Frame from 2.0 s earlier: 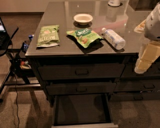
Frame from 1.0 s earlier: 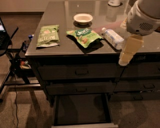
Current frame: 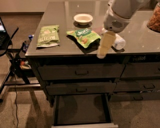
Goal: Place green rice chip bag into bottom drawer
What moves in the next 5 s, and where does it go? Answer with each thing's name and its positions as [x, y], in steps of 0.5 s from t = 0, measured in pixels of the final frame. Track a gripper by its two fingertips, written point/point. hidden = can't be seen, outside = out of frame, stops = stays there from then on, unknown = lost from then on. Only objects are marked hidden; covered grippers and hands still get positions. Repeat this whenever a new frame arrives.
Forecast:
robot gripper with tan fingers: [100, 57]/[103, 27] [97, 54]/[101, 27] [93, 50]/[98, 27] [88, 49]/[95, 27] [84, 45]/[91, 28] [81, 41]/[88, 28] [79, 39]/[86, 29] [77, 37]/[84, 29] [79, 38]/[85, 30] [81, 40]/[86, 31] [81, 42]/[86, 33]

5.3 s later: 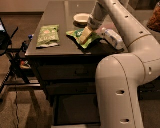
green Dang rice chip bag: [85, 38] [85, 37] [84, 36] [84, 36] [84, 36] [84, 35] [82, 34] [84, 37] [87, 40] [89, 45] [90, 48]
robot gripper with tan fingers: [82, 43]/[86, 35] [81, 43]/[84, 37] [81, 42]/[83, 40] [81, 42]/[82, 40] [81, 42]/[82, 40] [81, 41]/[82, 39] [80, 40]/[81, 38] [83, 44]/[84, 41] [85, 47]/[87, 44] [88, 52]/[89, 49] [88, 55]/[90, 52]

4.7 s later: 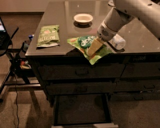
green Dang rice chip bag: [90, 48] [91, 51] [92, 58] [92, 69] [92, 80] [92, 91] [92, 103] [90, 106] [89, 109] [88, 111] [88, 112]
robot gripper with tan fingers: [88, 55]/[90, 52] [89, 57]/[90, 54] [90, 64]/[91, 61] [90, 75]/[91, 72] [90, 86]/[90, 82] [90, 97]/[90, 94] [90, 108]/[90, 105] [88, 111]/[88, 108] [86, 114]/[87, 111] [85, 116]/[85, 113] [85, 116]/[85, 113]

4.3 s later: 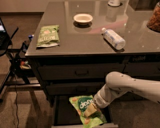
green Dang rice chip bag: [88, 111] [88, 112] [88, 112] [88, 113] [89, 114] [90, 115] [89, 115] [88, 114] [86, 113] [85, 112] [83, 111]
robot gripper with tan fingers: [85, 116]/[86, 113] [85, 116]/[85, 113] [85, 117]/[85, 114] [85, 117]/[85, 114] [86, 118]/[86, 115] [87, 118]/[87, 115] [87, 118]/[87, 115] [85, 117]/[85, 114] [84, 115]/[84, 113] [83, 113]/[83, 111] [81, 113]/[81, 110]

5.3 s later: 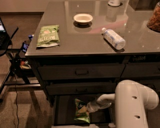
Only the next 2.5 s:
green Dang rice chip bag: [82, 111] [81, 111] [80, 112] stops
robot gripper with tan fingers: [79, 112]/[80, 110] [78, 112]/[78, 110] [77, 113]/[77, 110] [76, 113]/[76, 111] [76, 113]/[76, 110] [77, 114]/[77, 108]

